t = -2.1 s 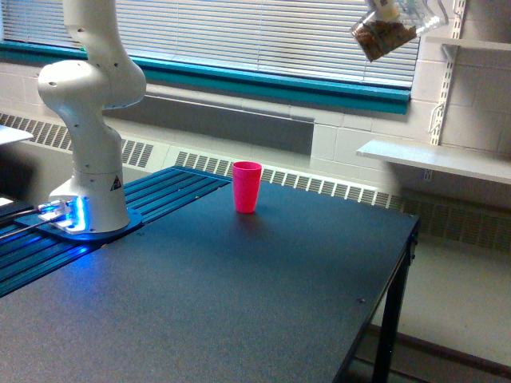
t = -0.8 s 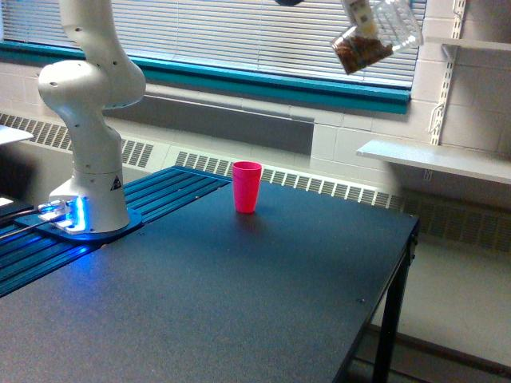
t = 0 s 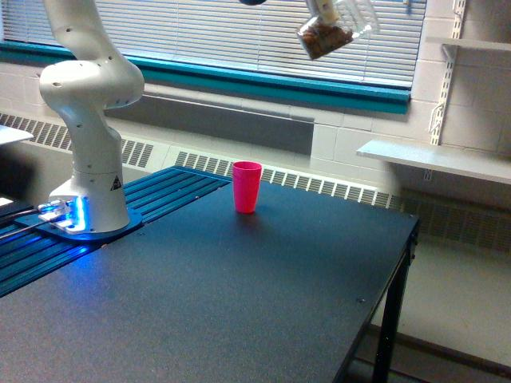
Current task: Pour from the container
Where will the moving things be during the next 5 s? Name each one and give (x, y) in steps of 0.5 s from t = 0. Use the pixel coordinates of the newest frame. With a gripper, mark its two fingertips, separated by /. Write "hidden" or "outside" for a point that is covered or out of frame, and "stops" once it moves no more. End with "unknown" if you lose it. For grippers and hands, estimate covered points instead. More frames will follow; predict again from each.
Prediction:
clear plastic cup: (338, 25) (311, 28) (294, 54) (289, 75) (284, 81) (275, 90) (267, 92) (260, 96) (251, 105) (241, 114) (233, 123)
pile of almonds: (324, 40) (298, 42) (282, 69) (279, 88) (274, 93) (264, 102) (257, 104) (252, 107) (242, 115) (233, 124) (224, 132)
gripper: (335, 31)/(335, 33) (307, 30)/(307, 32) (290, 66)/(291, 68) (287, 82)/(287, 83) (284, 85)/(283, 87) (272, 97)/(272, 98) (265, 98)/(264, 99) (259, 101)/(258, 102) (247, 112)/(246, 113) (237, 119)/(236, 120) (232, 127)/(232, 127)

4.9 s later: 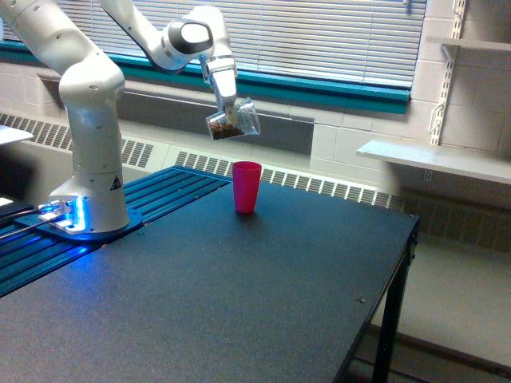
clear plastic cup: (234, 121) (230, 129) (227, 136) (227, 141) (227, 145) (225, 148) (224, 150) (226, 150) (231, 149) stops
pile of almonds: (225, 131) (221, 139) (218, 146) (218, 150) (218, 153) (216, 155) (216, 157) (221, 158) (227, 158) stops
gripper: (233, 125)/(233, 125) (229, 134)/(229, 134) (226, 140)/(226, 140) (226, 145)/(225, 145) (226, 149)/(226, 149) (225, 150)/(225, 150) (222, 154)/(221, 154) (224, 153)/(224, 153) (229, 152)/(229, 152) stops

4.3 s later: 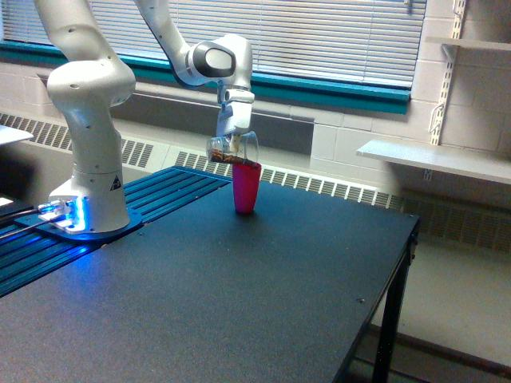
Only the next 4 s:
single almond: hidden hidden hidden hidden hidden hidden (271, 216) (297, 235) (300, 238)

